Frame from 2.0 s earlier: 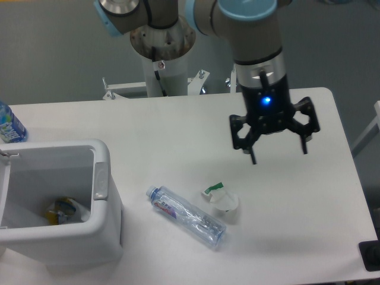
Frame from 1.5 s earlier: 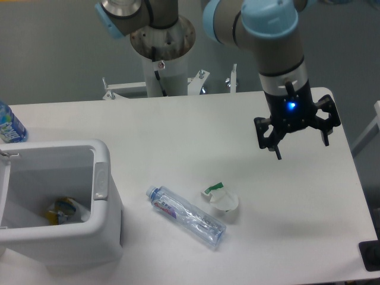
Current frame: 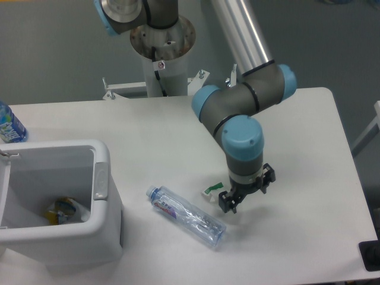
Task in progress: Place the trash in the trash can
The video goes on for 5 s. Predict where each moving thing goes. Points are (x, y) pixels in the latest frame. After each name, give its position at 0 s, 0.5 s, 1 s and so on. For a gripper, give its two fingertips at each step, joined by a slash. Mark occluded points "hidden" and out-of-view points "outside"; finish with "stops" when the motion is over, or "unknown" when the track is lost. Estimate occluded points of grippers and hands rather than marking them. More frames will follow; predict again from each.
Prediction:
white and green crumpled wrapper: (221, 198) (221, 198) (221, 198) (222, 198) (224, 198) (239, 196) (254, 195) (224, 191) (153, 190) (89, 198) (68, 207)
gripper: (264, 190)/(236, 208) (253, 197)/(226, 215) (257, 201)/(229, 219) (247, 192)/(220, 209) (240, 190)/(220, 203) (231, 195)/(229, 196) (255, 194)/(253, 195) (254, 188)/(252, 189) (159, 191)/(155, 192) (86, 192)/(76, 192) (90, 197)/(34, 190)

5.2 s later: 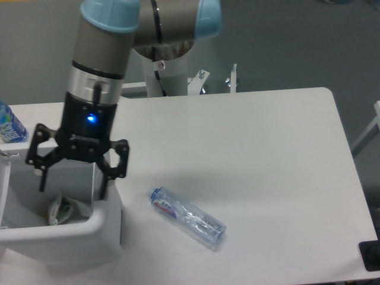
clear plastic bottle: (188, 217) (188, 217) (188, 217) (188, 217) (188, 217) (188, 217) (188, 215) (192, 210) (198, 211) (212, 202) (151, 192)
gripper: (93, 194)/(39, 187) (182, 199)/(139, 208) (228, 209)/(197, 227) (235, 220)/(208, 239) (237, 221)/(212, 241) (227, 224)/(202, 244) (221, 226)/(201, 241) (218, 227)/(204, 238) (224, 229)/(208, 241) (258, 216)/(239, 227) (197, 209)/(169, 214)

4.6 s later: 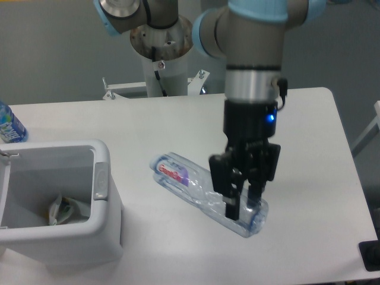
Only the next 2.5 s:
clear plastic bottle: (210, 195) (134, 191) (71, 207) (49, 218) stops
gripper: (256, 206)/(236, 215) (172, 211)/(143, 215) (90, 222)/(52, 223) (89, 216)/(29, 214) (177, 204)/(122, 210) (227, 154)/(179, 158)

